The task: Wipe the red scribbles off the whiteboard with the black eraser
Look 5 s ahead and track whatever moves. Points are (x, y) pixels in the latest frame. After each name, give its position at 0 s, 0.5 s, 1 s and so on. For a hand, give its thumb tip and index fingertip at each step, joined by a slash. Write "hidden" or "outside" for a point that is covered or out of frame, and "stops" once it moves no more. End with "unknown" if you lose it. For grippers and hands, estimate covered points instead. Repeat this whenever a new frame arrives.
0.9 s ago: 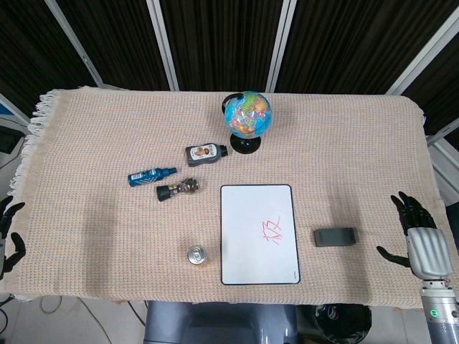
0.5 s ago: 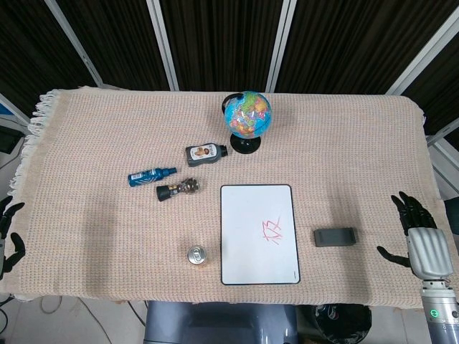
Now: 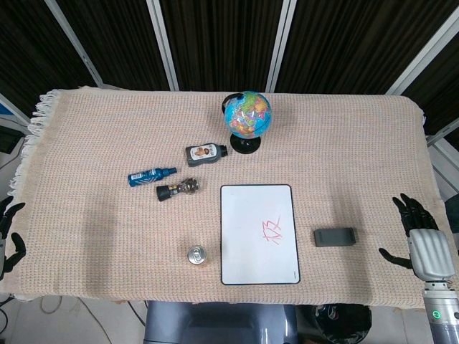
black eraser: (335, 237) (335, 237) (335, 237) (335, 237) (335, 237) (335, 237) (335, 237) (330, 232) (307, 220) (274, 216) (272, 225)
right robot hand: (379, 249)/(393, 198) (370, 260)/(372, 208) (357, 258)/(353, 211) (345, 252)/(339, 215) (338, 247)/(331, 219) (336, 246)/(331, 224) (335, 245)/(331, 227) (330, 241)/(326, 223) (308, 229)/(303, 210) (275, 224)/(270, 206) (273, 234)/(267, 215)

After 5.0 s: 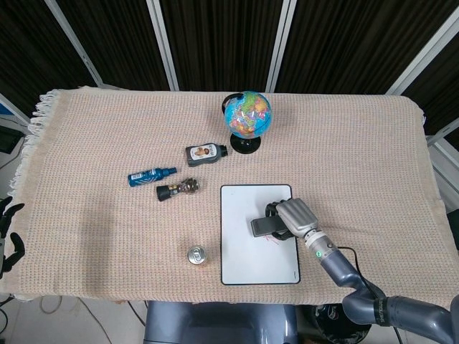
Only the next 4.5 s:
black eraser: (272, 225) (270, 239) (271, 233) (270, 222) (269, 218) (275, 233) (298, 231) (332, 214) stops
right robot hand: (273, 234)/(267, 215) (271, 247)/(265, 229) (272, 241)/(266, 223) (270, 230)/(265, 212) (269, 226)/(265, 208) (276, 241)/(271, 223) (299, 239)/(295, 221) (331, 223)/(329, 204) (338, 226)/(334, 181) (350, 229)/(351, 179)

